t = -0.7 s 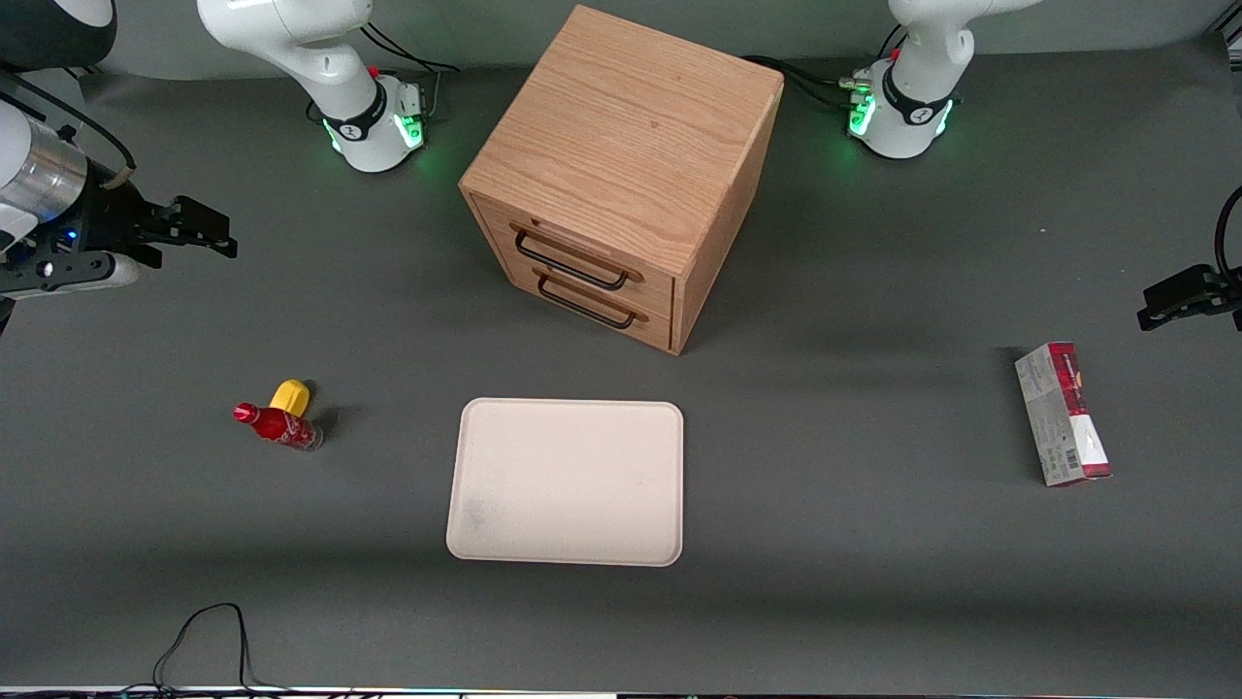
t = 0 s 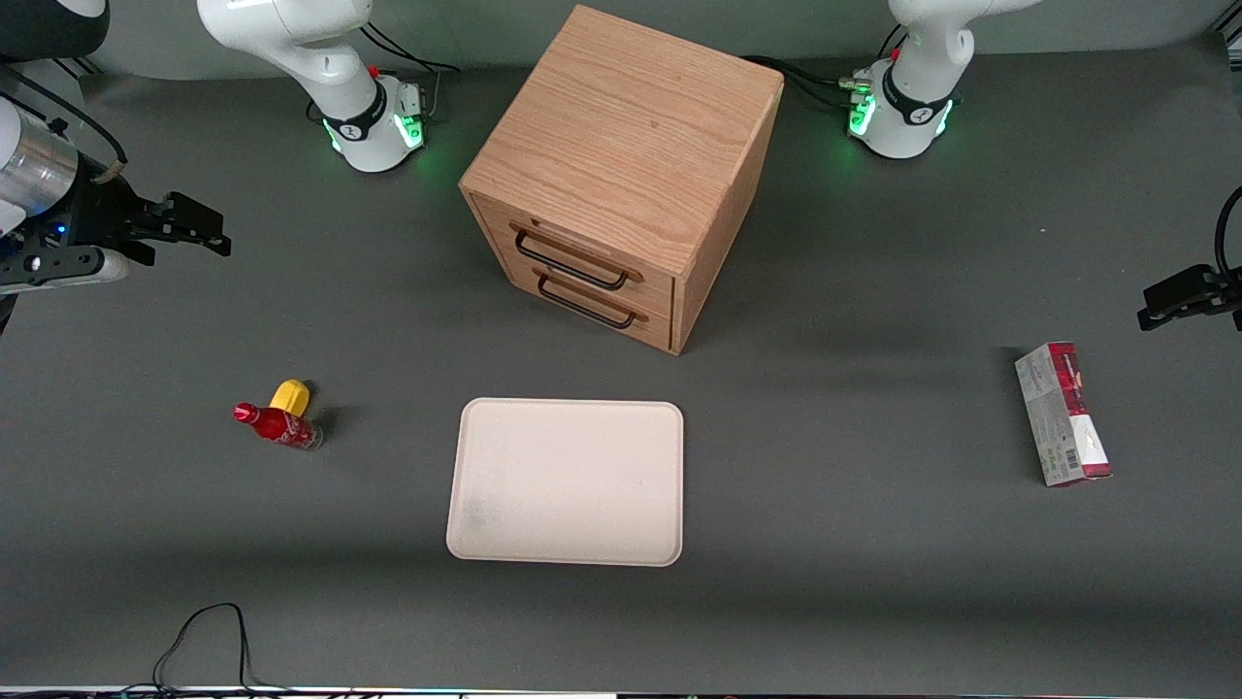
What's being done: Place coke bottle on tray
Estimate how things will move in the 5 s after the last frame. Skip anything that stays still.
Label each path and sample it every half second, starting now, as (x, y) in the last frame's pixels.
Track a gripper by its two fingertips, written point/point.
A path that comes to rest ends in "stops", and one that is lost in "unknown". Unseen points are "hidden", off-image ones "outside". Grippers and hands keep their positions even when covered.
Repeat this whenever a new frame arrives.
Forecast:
red coke bottle: (281, 427) (281, 427) (281, 427) (281, 427) (281, 427) (281, 427) (281, 427) (281, 427) (281, 427) (281, 427) (239, 390)
gripper: (156, 258)/(225, 249) (98, 266)/(172, 260) (63, 315)/(141, 306) (50, 319)/(128, 309) (109, 388)/(179, 376) (171, 430)/(233, 420) (214, 430)/(270, 422) (218, 423)/(272, 415) (233, 422)/(266, 417) (243, 421)/(261, 418) (170, 374)/(192, 371)

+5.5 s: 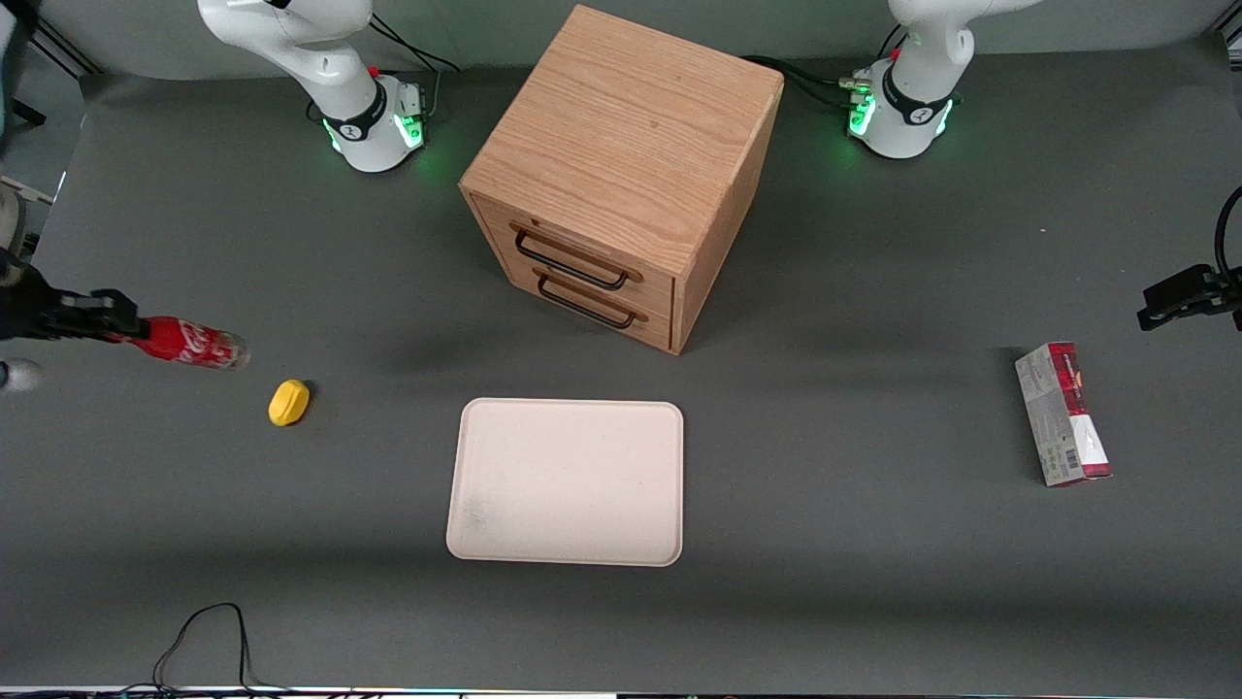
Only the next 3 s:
red coke bottle: (186, 344) (343, 434) (467, 507) stops
gripper: (126, 336)/(150, 333) (352, 443)/(373, 447) (436, 501)/(455, 507) (438, 502)/(457, 508) (422, 501)/(469, 516) (393, 478)/(452, 495) (218, 371)/(287, 369)

